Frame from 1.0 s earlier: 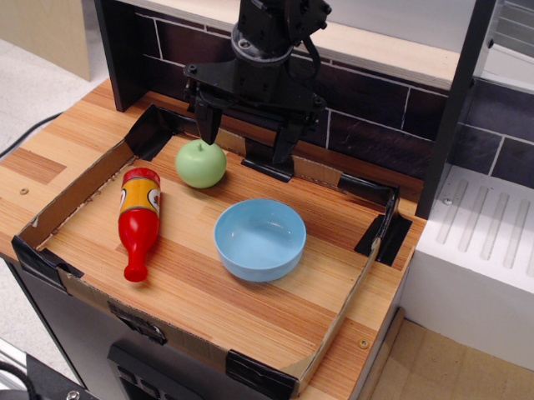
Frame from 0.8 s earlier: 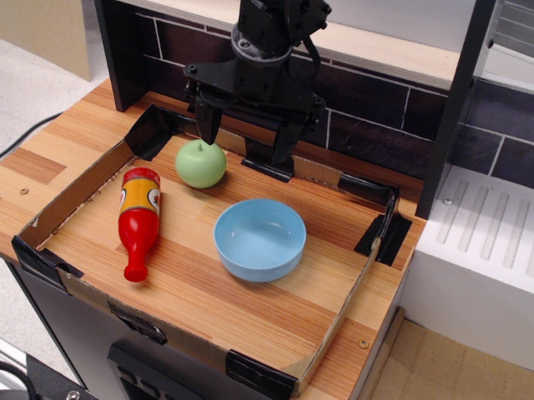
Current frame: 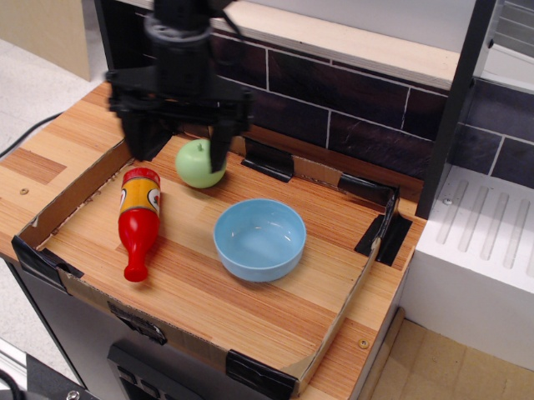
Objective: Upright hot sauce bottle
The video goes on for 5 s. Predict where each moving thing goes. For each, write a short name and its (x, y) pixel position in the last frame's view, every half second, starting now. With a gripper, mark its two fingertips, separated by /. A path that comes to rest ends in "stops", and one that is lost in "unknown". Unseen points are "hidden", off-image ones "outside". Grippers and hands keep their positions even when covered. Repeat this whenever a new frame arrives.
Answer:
red hot sauce bottle: (139, 217) (139, 217) (139, 217) (139, 217) (139, 217) (146, 215) (131, 212) (126, 192) (130, 179) (123, 197) (127, 210)
black robot gripper: (140, 160)/(217, 171) (91, 211)/(168, 224) (82, 233)/(159, 242) (96, 260)/(170, 267) (108, 281)/(178, 285) (122, 285)/(158, 288) (104, 280)/(136, 283) (99, 245)/(133, 248) (107, 223)/(140, 223) (97, 211)/(133, 210) (97, 210)/(132, 208)

